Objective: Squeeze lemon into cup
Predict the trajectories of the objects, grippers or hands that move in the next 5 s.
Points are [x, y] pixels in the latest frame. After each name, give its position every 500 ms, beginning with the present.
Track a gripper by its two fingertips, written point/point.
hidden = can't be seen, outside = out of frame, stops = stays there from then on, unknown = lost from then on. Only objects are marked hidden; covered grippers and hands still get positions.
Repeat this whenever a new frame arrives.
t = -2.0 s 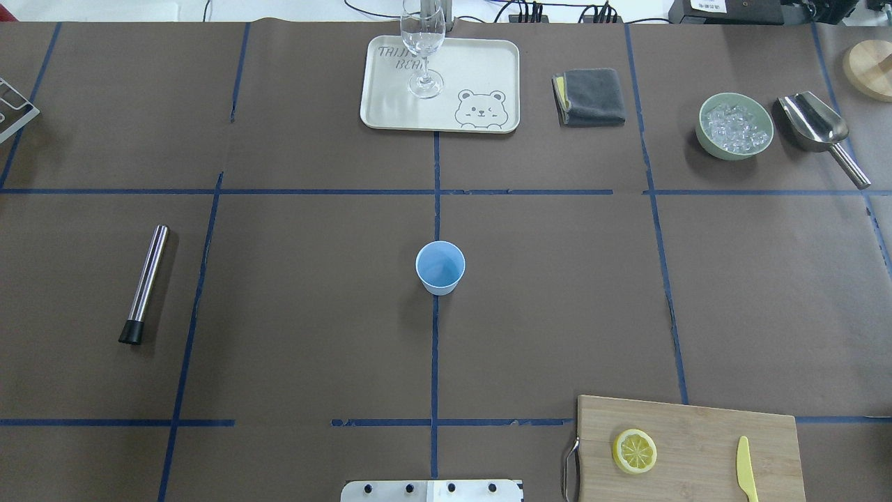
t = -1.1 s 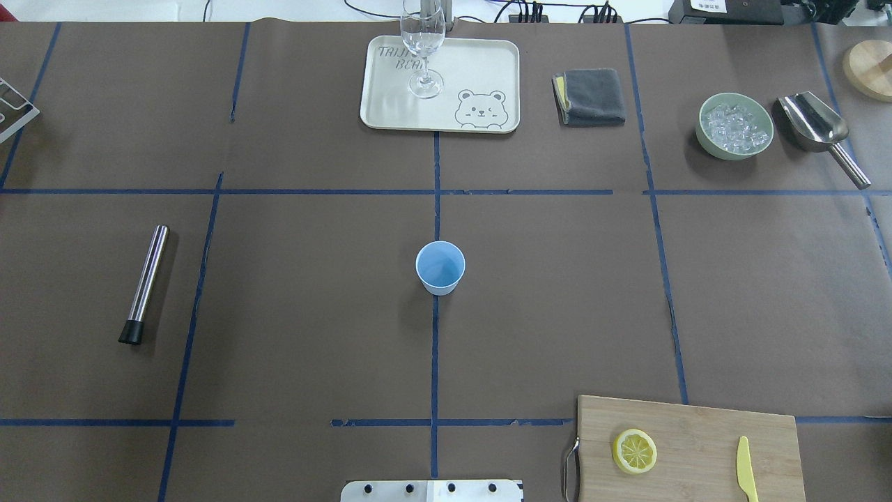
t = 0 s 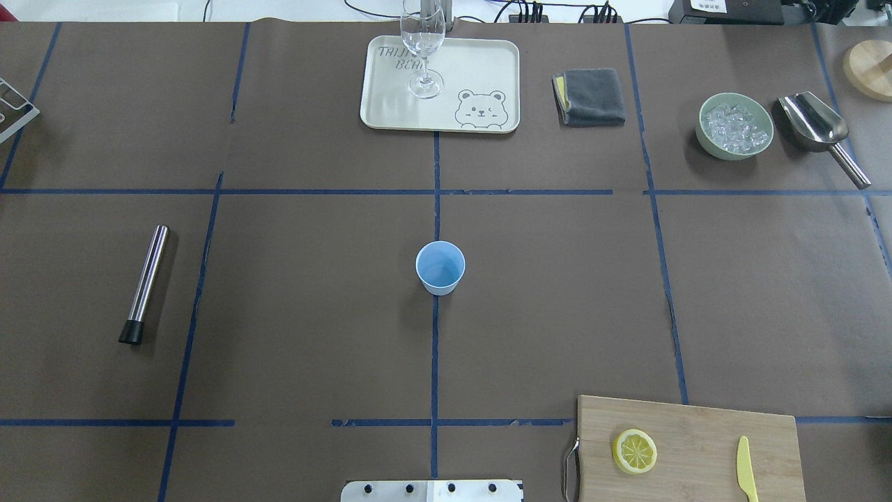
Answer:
robot's right gripper: outside [883, 227]/outside [759, 267]/[811, 254] [670, 338]/[726, 332] [625, 408]/[681, 404] [616, 440]/[672, 433] [610, 447]/[665, 439] [604, 449]/[658, 441] [607, 450]/[660, 442] [612, 447]/[649, 442] [610, 442]/[646, 436]

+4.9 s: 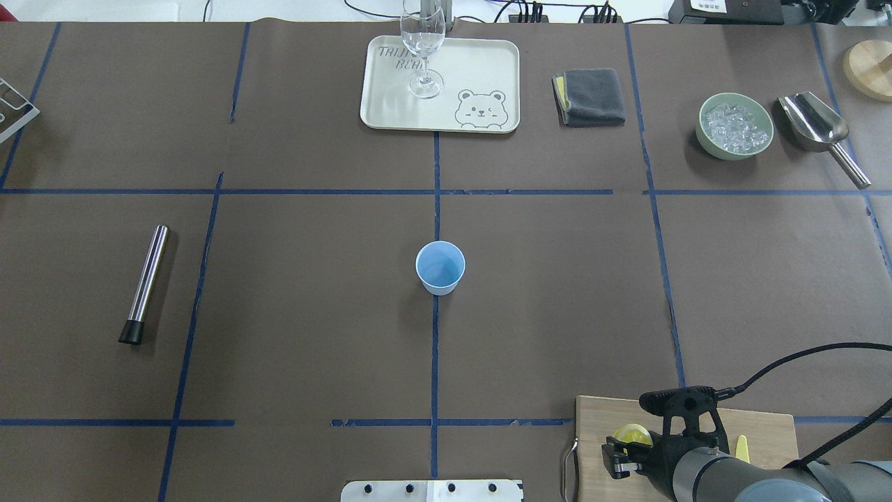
lemon slice: [634, 443] [632, 428] [573, 386] [512, 317] [465, 276] [444, 265] [441, 269] stops
lemon slice: [633, 446] [629, 431] [548, 424] [548, 424] hidden [548, 424] stops
robot's right gripper: [610, 443]/[646, 438] [609, 431]/[647, 427] [555, 389]/[584, 388] [499, 307]/[529, 309] [449, 258]/[477, 260] [428, 249]/[455, 250] [433, 252]/[458, 252] [415, 251]/[472, 252] [438, 233]/[498, 231] [554, 176]/[612, 164] [701, 148]/[757, 129]

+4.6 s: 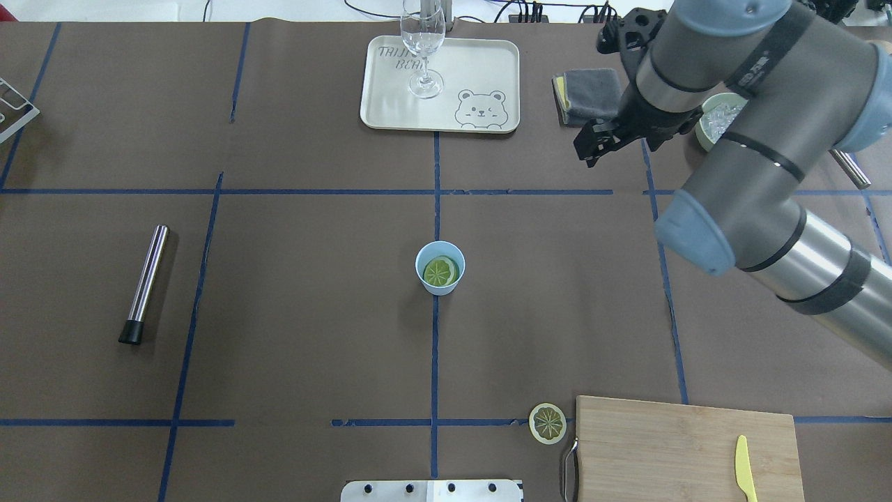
steel muddler with black tip: [145, 284] [145, 284] [145, 284] [145, 284] [145, 284] [145, 284] [145, 285] [145, 285] [145, 286] [151, 280] [190, 234]
robot's left gripper: outside outside outside [11, 118]/[46, 153] [86, 183]/[126, 205] [117, 221]/[158, 233] [134, 238]/[167, 245] [146, 248]/[179, 255] [157, 251]/[172, 254] [162, 246]/[176, 249] [194, 201]/[208, 208]
robot's right gripper: [592, 162]/[649, 147] [758, 149]/[814, 129] outside outside outside stops

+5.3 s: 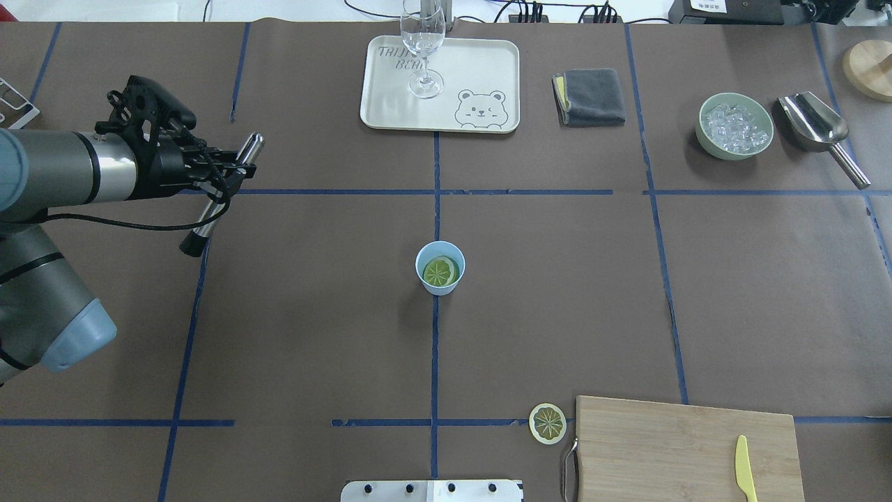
steel muddler with black tip: [222, 195] [292, 157] [381, 145] [414, 187] [448, 230] [449, 229] [446, 242] [450, 241] [451, 215] [457, 180] [436, 180]
robot's left gripper: [241, 158]/[253, 169] [304, 119]/[314, 133] [402, 112]/[409, 130] [446, 188]/[454, 207] [465, 204]/[474, 222] [461, 195]/[472, 212] [455, 216]/[464, 232] [462, 215]/[472, 230] [467, 181]/[478, 197] [470, 147]/[482, 162] [454, 142]/[468, 155]

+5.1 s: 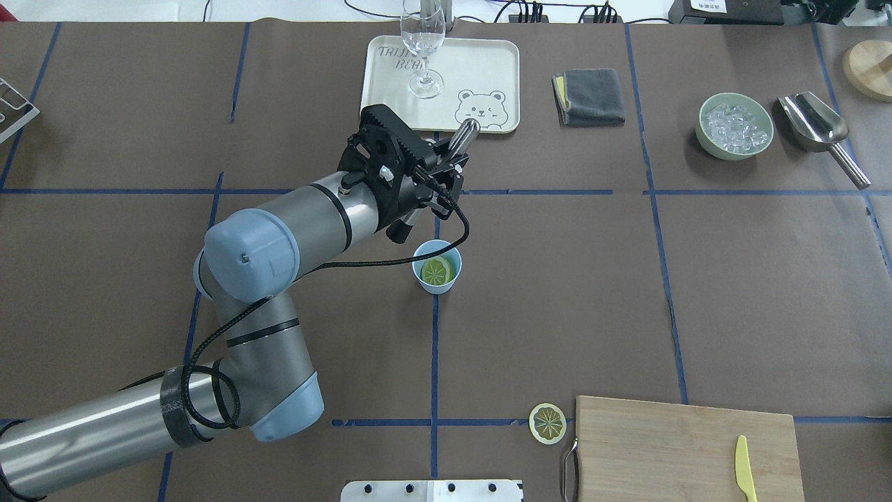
steel muddler with black tip: [433, 180] [349, 179] [256, 196] [161, 216] [151, 234] [142, 253] [136, 267] stops
robot's left gripper: [449, 143]/[463, 156] [371, 146]/[383, 159] [278, 147]/[292, 158] [181, 178]/[196, 185] [137, 212]/[154, 214] [128, 226]/[144, 227] [138, 233]/[158, 235] [121, 222]/[172, 232] [3, 151]/[57, 175] outside outside

